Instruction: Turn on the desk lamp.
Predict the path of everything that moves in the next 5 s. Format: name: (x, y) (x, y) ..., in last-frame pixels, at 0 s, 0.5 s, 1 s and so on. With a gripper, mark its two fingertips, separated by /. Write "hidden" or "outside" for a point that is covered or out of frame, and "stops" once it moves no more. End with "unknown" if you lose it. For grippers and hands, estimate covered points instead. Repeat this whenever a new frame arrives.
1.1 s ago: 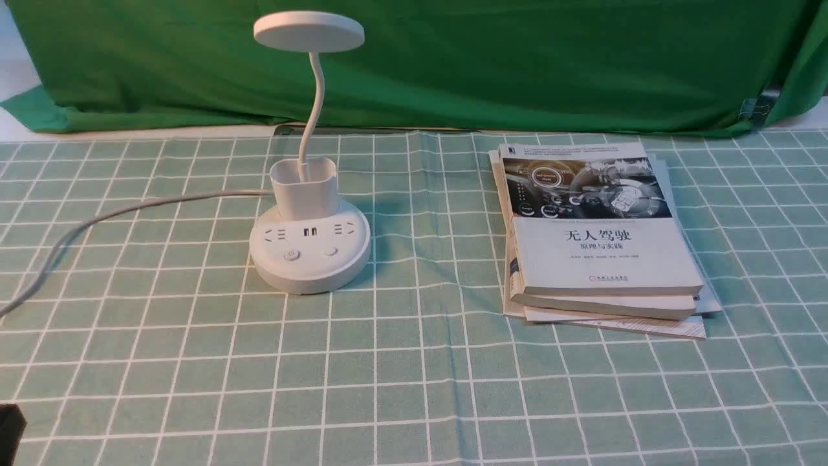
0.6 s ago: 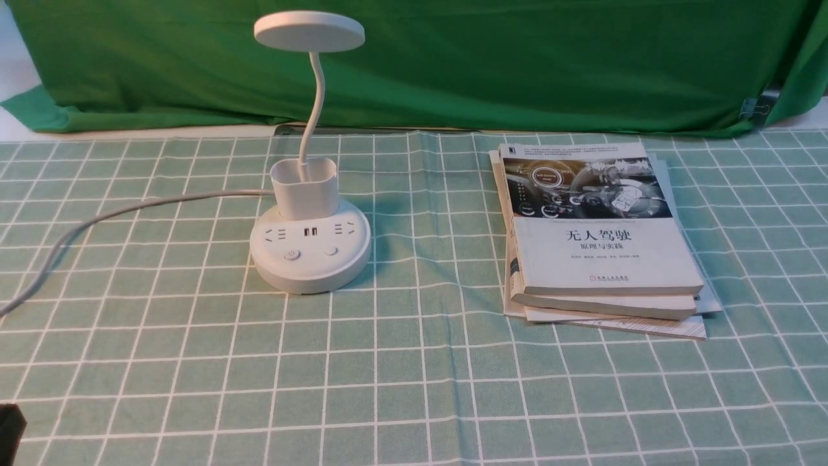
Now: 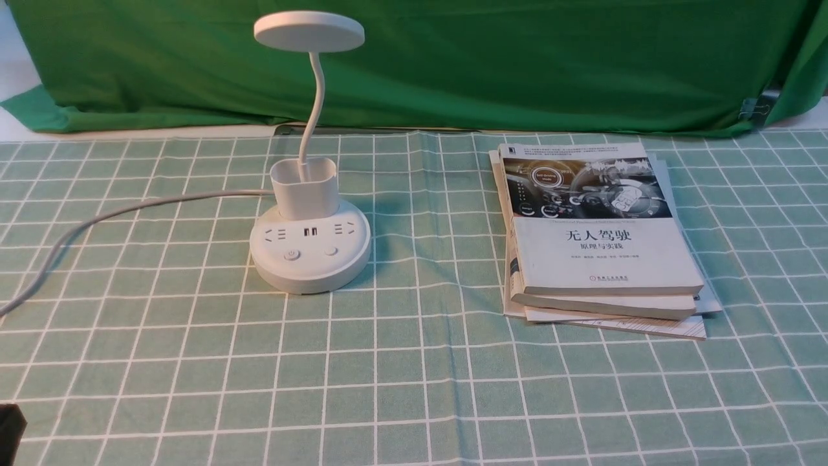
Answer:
robot's left gripper: (14, 416)/(14, 416) outside outside (106, 274)/(107, 274) (327, 245)/(327, 245) (347, 245)/(347, 245) (347, 242)/(348, 242) (350, 248)/(350, 248) (354, 246)/(354, 246) (348, 255)/(348, 255) (350, 260)/(350, 260)

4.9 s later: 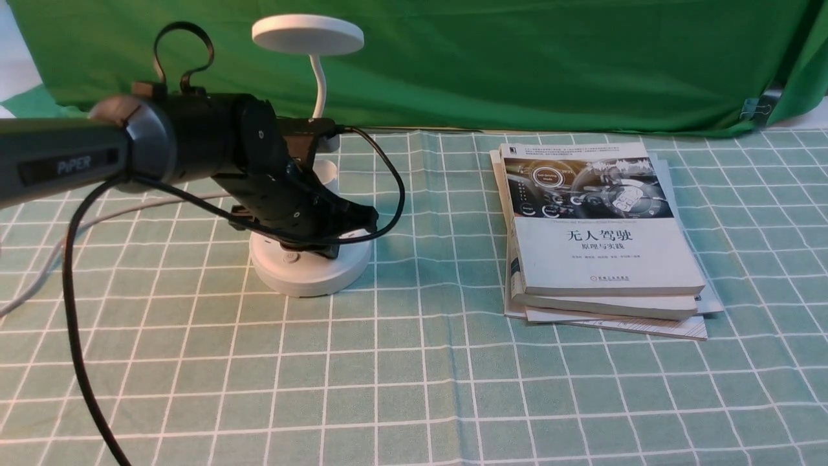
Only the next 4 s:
robot's left gripper: (350, 260)/(350, 260) (347, 243)/(347, 243) (267, 292)/(267, 292) (134, 299)/(134, 299) (48, 292)/(49, 292) (7, 413)/(7, 413) stops

